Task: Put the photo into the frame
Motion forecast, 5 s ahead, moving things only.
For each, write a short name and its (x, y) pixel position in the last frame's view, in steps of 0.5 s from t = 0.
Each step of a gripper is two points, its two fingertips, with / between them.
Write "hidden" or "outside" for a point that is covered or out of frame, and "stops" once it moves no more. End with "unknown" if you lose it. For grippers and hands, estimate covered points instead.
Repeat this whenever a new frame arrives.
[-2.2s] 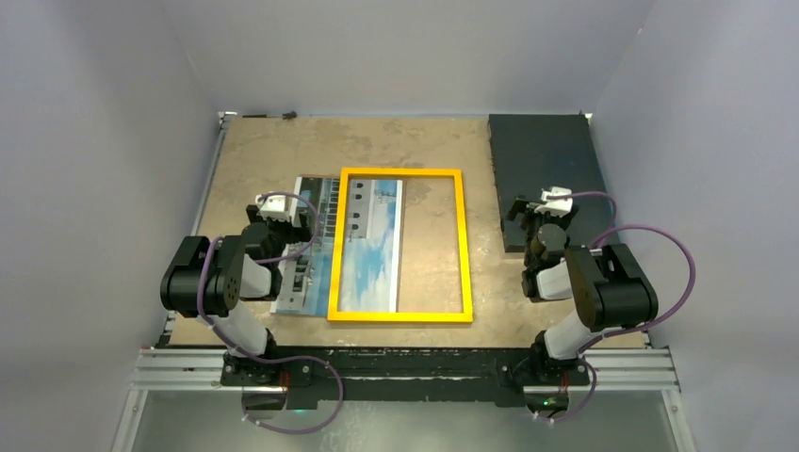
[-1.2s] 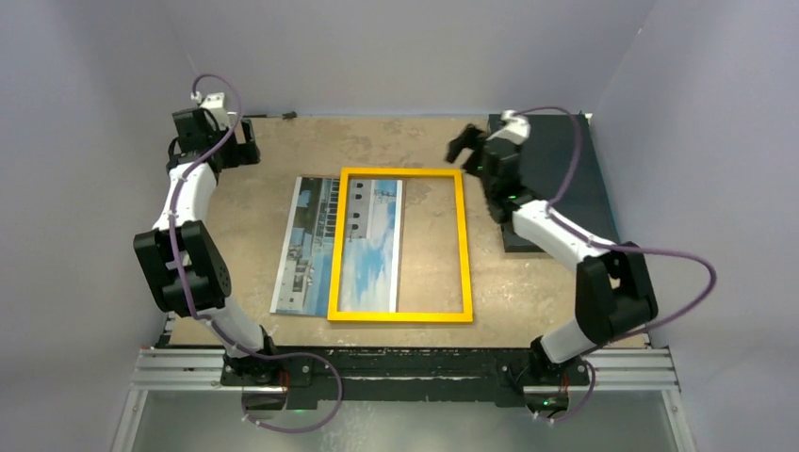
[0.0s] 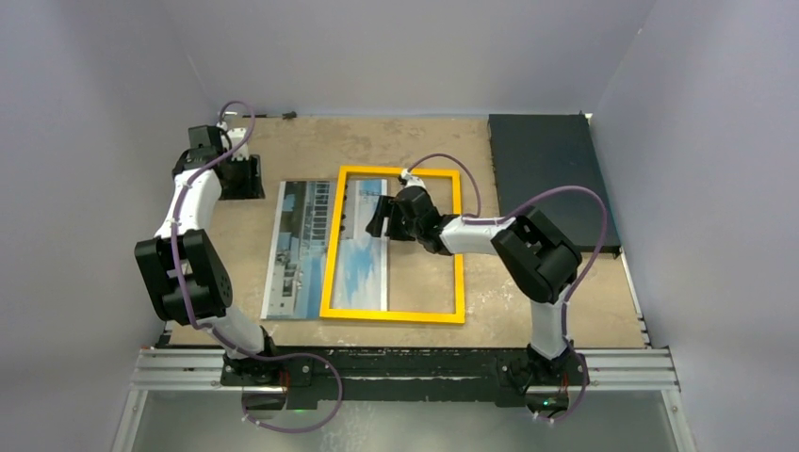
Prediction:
yellow wooden picture frame: (396, 242) (385, 244) (376, 246) (376, 246) (376, 246) (376, 246) (376, 246) (376, 246) (379, 243) (376, 228) (356, 209)
photo of building and sky: (328, 247) (310, 253) (295, 258) stops
robot's left gripper: (245, 196)/(263, 195) (246, 221)/(257, 221) (219, 230)/(230, 231) (222, 256)/(232, 258) (229, 225)/(235, 226) (229, 210)/(237, 210) (212, 204)/(231, 204) (218, 213)/(236, 213) (226, 222)/(242, 222) (233, 224)/(248, 224) (262, 203)/(277, 201)
robot's right gripper: (367, 230)/(389, 232) (332, 230)/(353, 234) (354, 247)/(377, 246) (359, 281)/(378, 272) (372, 283)/(392, 275) (330, 242)/(359, 233) (308, 253)/(334, 245) (305, 250)/(328, 244) (309, 246)/(319, 244) (310, 224)/(319, 222) (330, 138)/(337, 139)

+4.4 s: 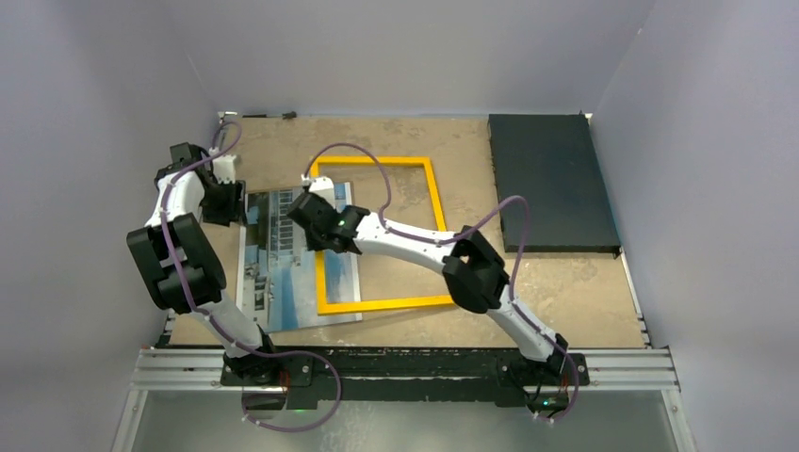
yellow wooden picture frame: (380, 232) (360, 213) (349, 202) (354, 207) (353, 205) (353, 204) (353, 203) (371, 186) (411, 172) (433, 182) (409, 205)
robot's left gripper: (231, 224)/(246, 224) (251, 204)/(267, 202) (308, 227)/(325, 223) (316, 208)/(333, 205) (320, 205)/(337, 200) (320, 206)/(337, 201) (319, 207)/(336, 201) (317, 213)/(336, 208) (304, 225)/(329, 230) (293, 224)/(318, 232) (263, 217)/(288, 223)
robot's right gripper: (314, 237)/(323, 235) (324, 152)/(332, 153) (333, 127)/(333, 127) (326, 181)/(355, 181) (326, 181)/(361, 176) (313, 188)/(352, 166) (323, 230)/(349, 204) (341, 183)/(348, 178) (436, 149)/(444, 147) (455, 156)/(462, 156) (445, 191)/(452, 192)

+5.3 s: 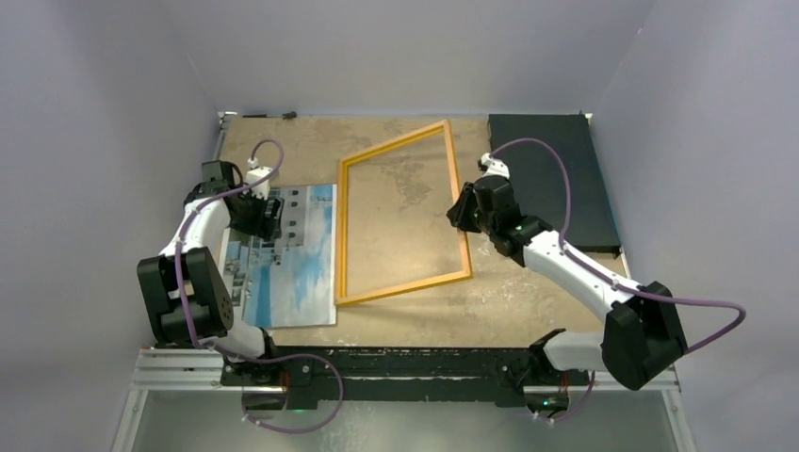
yellow wooden picture frame: (401, 215) (407, 227) (409, 232) (409, 232) (409, 232) (414, 232) stops
robot's left gripper: (254, 227)/(280, 235) (247, 230)/(272, 238) (244, 229)/(270, 237) (233, 226)/(259, 233) (227, 231)/(254, 237) (216, 234)/(244, 239) (207, 237)/(224, 241) (194, 240)/(216, 244) (189, 254)/(211, 257) (201, 249)/(219, 252) (206, 247)/(223, 250)
robot's right gripper: (450, 214)/(458, 215) (464, 240)/(471, 240) (464, 245)/(481, 245) (434, 225)/(460, 225) (332, 262)/(360, 253) (342, 265)/(361, 259) (350, 271)/(375, 264) (293, 242)/(322, 234) (308, 262)/(336, 254) (309, 256)/(337, 253) (312, 250)/(337, 250)

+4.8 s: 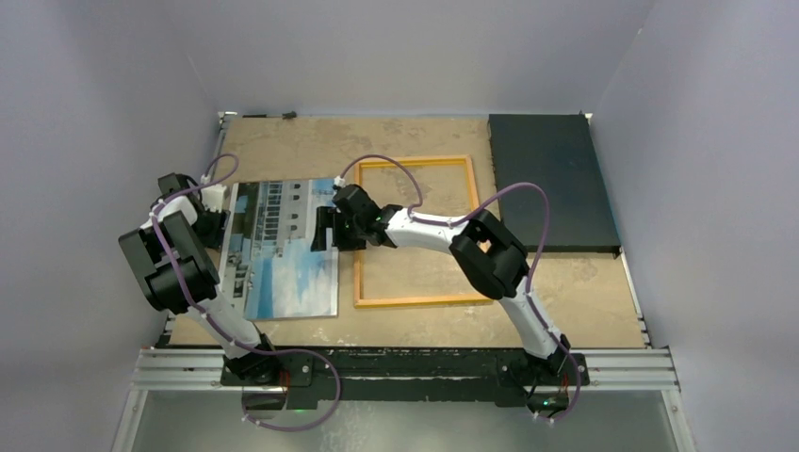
clear plastic sheet: hidden hidden hidden hidden hidden hidden (277, 242) (289, 236) (318, 222) (366, 218) (397, 223)
robot's left gripper: (205, 247)/(223, 250) (206, 247)/(223, 250) (207, 247)/(224, 250) (211, 246)/(227, 248) (215, 251)/(229, 253) (215, 257)/(222, 258) (213, 257)/(220, 258) (214, 257)/(221, 258) (214, 256)/(224, 257) (202, 235)/(232, 239) (250, 233)/(276, 242)
robot's right gripper: (312, 249)/(338, 249) (304, 242)/(328, 241) (286, 246)/(303, 246) (294, 251)/(310, 252) (299, 234)/(308, 238) (305, 235)/(310, 237) (311, 234)/(312, 234) (329, 225)/(330, 225) (363, 201)/(363, 201) (412, 187)/(412, 187) (446, 204)/(446, 204)

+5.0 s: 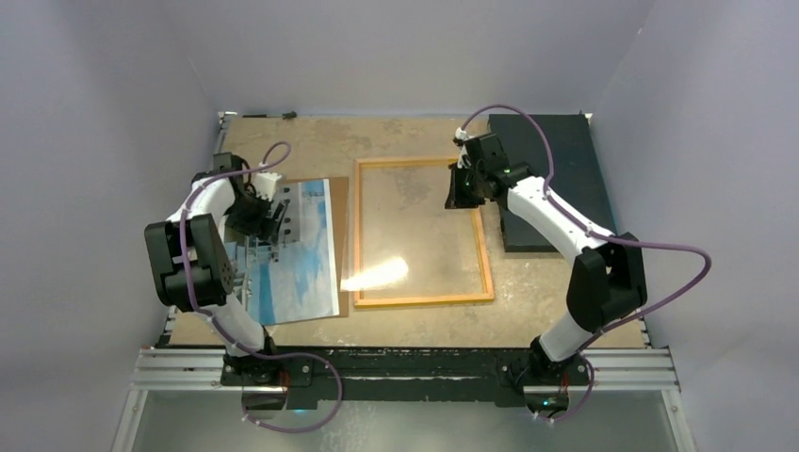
yellow wooden picture frame: (419, 231) (419, 231) (418, 231) (416, 232) (413, 233) (411, 234) (409, 234) (406, 235) (403, 237) (397, 239) (397, 240)
photo of building and sky: (277, 252) (277, 252) (277, 252) (277, 252) (275, 251) (273, 251) (272, 251) (269, 252) (267, 252) (260, 252) (258, 252)
brown backing board: (291, 247) (291, 247) (291, 247) (291, 247) (289, 247) (286, 247) (284, 247) (281, 248) (278, 248) (273, 248) (271, 248)
robot's left gripper: (252, 233)/(277, 243) (288, 223)/(312, 236) (321, 229)/(340, 242) (327, 227)/(345, 239) (326, 227)/(345, 241) (295, 193)/(326, 214) (249, 188)/(284, 207) (260, 199)/(293, 218) (293, 224)/(317, 235) (326, 234)/(336, 239) (331, 241)/(335, 243)
robot's right gripper: (448, 205)/(448, 205) (460, 211)/(460, 211) (465, 206)/(465, 206) (461, 210)/(461, 210) (456, 216)/(456, 216) (449, 210)/(449, 210) (450, 213)/(450, 213) (447, 214)/(447, 214) (440, 216)/(440, 216) (435, 216)/(435, 216) (432, 213)/(432, 213)

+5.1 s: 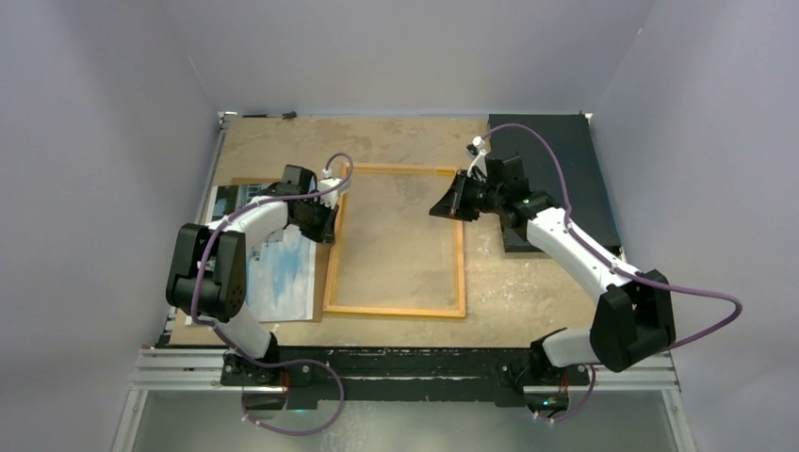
robot's right gripper: (431, 212)/(431, 212) (426, 206)/(426, 206) (425, 206)/(425, 206) (425, 199)/(425, 199) (427, 213)/(427, 213) (429, 210)/(429, 210) (435, 217)/(435, 217) (442, 225)/(442, 225) (446, 230)/(446, 230) (446, 217)/(446, 217) (442, 216)/(442, 216)

